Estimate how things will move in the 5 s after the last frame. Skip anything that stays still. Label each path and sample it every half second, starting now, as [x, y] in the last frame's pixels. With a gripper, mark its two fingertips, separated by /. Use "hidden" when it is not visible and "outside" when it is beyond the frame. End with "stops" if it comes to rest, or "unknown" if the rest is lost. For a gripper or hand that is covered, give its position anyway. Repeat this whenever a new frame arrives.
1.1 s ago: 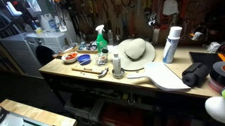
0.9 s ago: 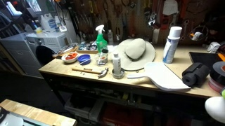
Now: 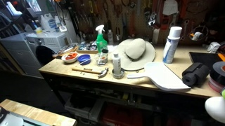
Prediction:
gripper: [40, 27]/[36, 29] [40, 27]/[36, 29] [40, 27]/[36, 29] [40, 27]/[36, 29] [40, 27]/[36, 29] [41, 27]/[37, 30] [55, 36]/[55, 36] [60, 45]/[62, 44] [60, 46]/[63, 44] [56, 51]/[63, 49] [57, 52]/[64, 49]

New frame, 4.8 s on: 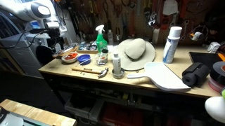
small orange object: [71, 56] [71, 56] [71, 56] [71, 56] [71, 56] [71, 56] [71, 56] [71, 56] [71, 56] [75, 54] [80, 51]
gripper: [56, 52]/[63, 50] [62, 52]/[68, 48] [64, 57]/[70, 52] [65, 58]/[70, 53] [66, 58]/[71, 53] [67, 57]/[72, 52] [67, 57]/[72, 52] [66, 59]/[71, 54] [67, 60]/[70, 57] [70, 51]/[73, 48] [78, 54]/[82, 50]

